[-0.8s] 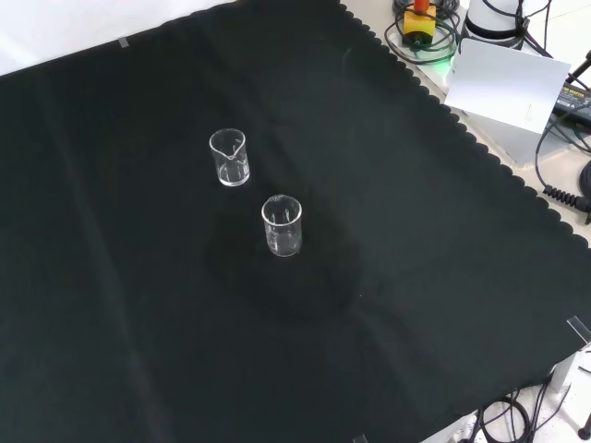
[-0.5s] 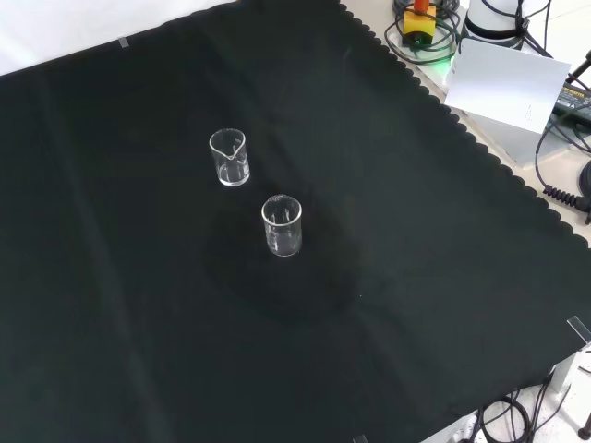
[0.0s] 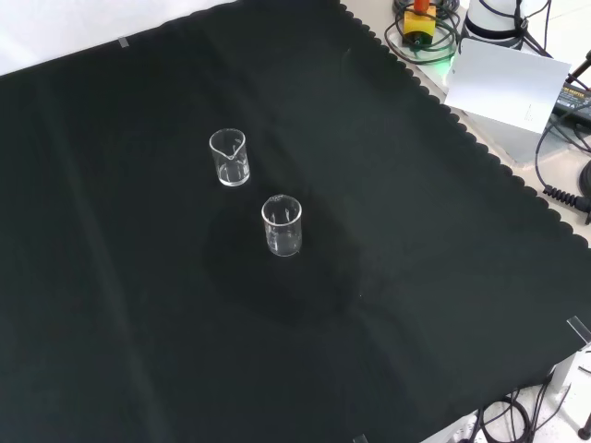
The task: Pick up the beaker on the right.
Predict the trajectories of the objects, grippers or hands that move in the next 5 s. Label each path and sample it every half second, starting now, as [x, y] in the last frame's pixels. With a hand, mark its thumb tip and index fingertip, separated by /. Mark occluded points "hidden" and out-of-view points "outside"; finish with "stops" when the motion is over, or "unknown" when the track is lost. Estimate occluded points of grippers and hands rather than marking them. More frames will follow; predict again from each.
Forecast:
white five-fingered robot hand: outside outside outside outside [251, 36]/[191, 24] [242, 34]/[177, 18] [254, 83]/[189, 77] [257, 106]/[192, 103] [257, 118]/[191, 118] [255, 127]/[191, 130] [254, 133]/[191, 136]

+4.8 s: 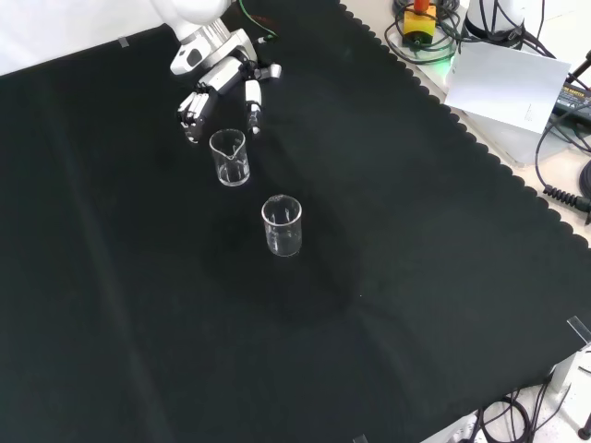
white five-fingered robot hand: [254, 131]/[191, 134] [255, 136]/[191, 140] [255, 142]/[192, 147] [256, 146]/[192, 153] [256, 147]/[192, 154] [258, 150]/[194, 156] [259, 152]/[195, 158] [258, 152]/[194, 157] [258, 153]/[196, 159] [258, 156]/[203, 163] [257, 149]/[210, 155]

